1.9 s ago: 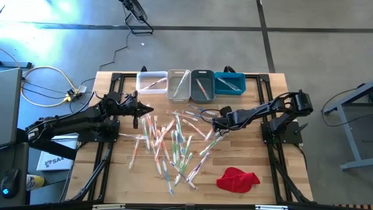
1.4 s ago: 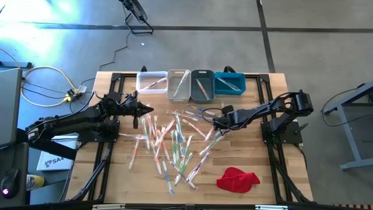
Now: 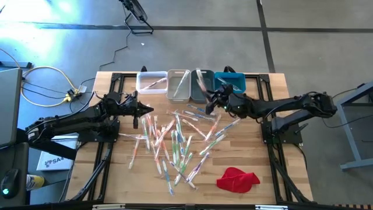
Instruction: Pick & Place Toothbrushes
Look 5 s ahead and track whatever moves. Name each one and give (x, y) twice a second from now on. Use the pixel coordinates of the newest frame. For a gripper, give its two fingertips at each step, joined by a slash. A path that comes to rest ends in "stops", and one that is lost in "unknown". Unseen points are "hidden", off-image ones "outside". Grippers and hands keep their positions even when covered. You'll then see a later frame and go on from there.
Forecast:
orange wrapped toothbrush: (203, 83) (197, 78) (198, 79) (198, 79) (199, 80) (200, 83) (201, 86) stops
robot's right gripper: (204, 91)/(205, 90) (199, 86)/(200, 85) (196, 80)/(197, 79) (201, 80)/(202, 80) (202, 84)/(203, 84) (200, 87)/(202, 86) (199, 86)/(203, 83) (200, 93)/(201, 93) (214, 105)/(214, 105) (225, 115)/(225, 114) (227, 121)/(228, 115)

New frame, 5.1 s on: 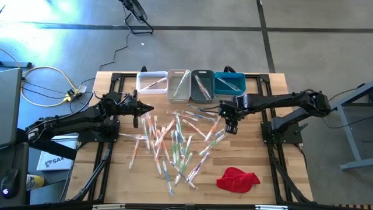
blue wrapped toothbrush: (228, 127) (228, 127) (228, 127) (228, 127) (228, 127) (229, 128) (232, 130) (227, 122) (218, 105) (219, 86) (222, 82)
orange wrapped toothbrush: (213, 127) (213, 127) (213, 127) (213, 127) (213, 127) (213, 125) (213, 121) stops
robot's right gripper: (228, 122)/(229, 117) (230, 125)/(232, 121) (229, 126)/(230, 121) (230, 128)/(231, 121) (231, 129)/(232, 122) (231, 129)/(232, 127) (235, 131)/(235, 131) (227, 127)/(227, 126) (224, 108)/(224, 108) (227, 87)/(227, 87) (234, 76)/(234, 76)

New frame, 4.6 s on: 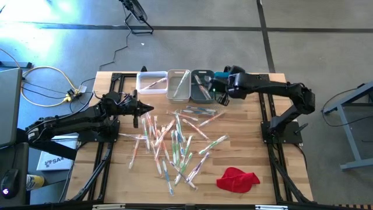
robot's right gripper: (228, 84)/(228, 84) (235, 76)/(235, 75) (234, 75)/(234, 75) (229, 76)/(230, 76) (230, 78)/(230, 78) (230, 78)/(230, 78) (231, 80)/(231, 80) (230, 82)/(232, 80) (230, 80)/(234, 77) (221, 85)/(225, 81) (211, 94)/(213, 91)

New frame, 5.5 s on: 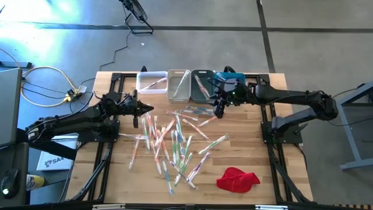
green wrapped toothbrush: (213, 145) (213, 145) (213, 145) (213, 145) (213, 145) (213, 145) (213, 145) (212, 144) (211, 141) (209, 139) (209, 128)
robot's right gripper: (208, 103)/(210, 98) (207, 113)/(209, 108) (211, 123)/(212, 118) (212, 132)/(213, 128) (219, 140)/(219, 134) (220, 143)/(220, 138) (218, 143)/(219, 137) (218, 145)/(218, 139) (220, 143)/(220, 141) (222, 142)/(222, 141) (219, 132)/(219, 131)

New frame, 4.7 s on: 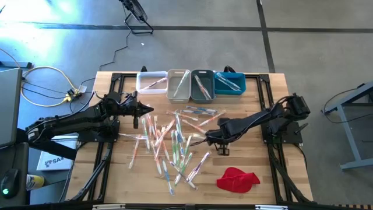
green wrapped toothbrush: (209, 138) (210, 119) (219, 108) (220, 111) (214, 113) (210, 104) (205, 99) (204, 99) stops
robot's left gripper: (154, 109)/(154, 109) (154, 110)/(154, 110) (154, 110)/(154, 110) (154, 110)/(154, 110) (154, 107)/(154, 107) (153, 103)/(153, 103) (156, 97)/(156, 97) (164, 94)/(164, 94) (175, 99)/(175, 99) (187, 101)/(187, 101) (191, 95)/(192, 99)
robot's right gripper: (221, 139)/(221, 139) (219, 125)/(219, 125) (231, 113)/(231, 112) (229, 120)/(230, 119) (215, 121)/(215, 121) (212, 104)/(212, 104) (206, 106)/(206, 106) (204, 106)/(204, 106) stops

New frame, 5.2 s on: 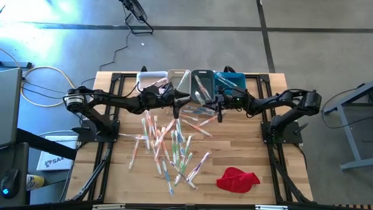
green wrapped toothbrush: (202, 101) (202, 101) (202, 101) (202, 101) (202, 101) (201, 100) (196, 95) (182, 80) (171, 79) (173, 81) (175, 82)
robot's left gripper: (191, 95)/(192, 100) (194, 96)/(196, 101) (201, 98)/(202, 103) (201, 100)/(202, 102) (201, 101)/(201, 101) (201, 101)/(201, 102) (198, 96)/(198, 97) (184, 79)/(184, 79) (174, 81)/(174, 81) (174, 81)/(175, 82) (175, 75)/(179, 78)
robot's right gripper: (203, 105)/(203, 105) (203, 105)/(203, 104) (203, 106)/(203, 105) (203, 105)/(203, 105) (203, 105)/(203, 105) (203, 109)/(203, 103) (203, 106)/(204, 97) stops

